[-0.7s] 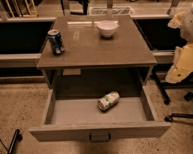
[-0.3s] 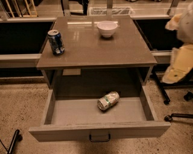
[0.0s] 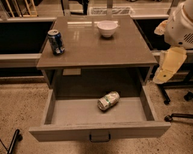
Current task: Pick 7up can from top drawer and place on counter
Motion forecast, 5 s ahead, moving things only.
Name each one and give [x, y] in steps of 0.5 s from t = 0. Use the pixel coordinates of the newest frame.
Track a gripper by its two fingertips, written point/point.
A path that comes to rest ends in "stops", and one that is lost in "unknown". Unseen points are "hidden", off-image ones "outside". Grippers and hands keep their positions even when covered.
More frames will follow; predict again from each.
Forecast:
silver and green 7up can: [109, 101] [109, 101] [109, 101] [109, 101] [109, 101] [109, 101] [109, 101] [109, 101] [109, 102] [105, 95] [104, 80]
robot gripper with yellow fingers: [155, 32]/[155, 82] [123, 55]/[129, 99] [111, 66]/[120, 106] [109, 70]/[120, 108] [108, 74]/[124, 108] [107, 80]/[125, 110] [106, 87]/[122, 109] [107, 93]/[119, 108] [108, 96]/[117, 107] [104, 88]/[113, 101] [105, 73]/[113, 86]

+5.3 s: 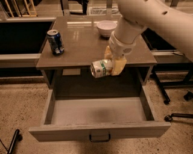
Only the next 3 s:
silver and green 7up can: [105, 68] [107, 51] [105, 45] [103, 45] [102, 47] stops
robot gripper with yellow fingers: [106, 60]/[114, 75] [110, 46]/[114, 59] [109, 41]/[111, 53] [107, 41]/[107, 52] [107, 43]/[107, 54] [109, 42]/[109, 55] [115, 43]/[115, 58]

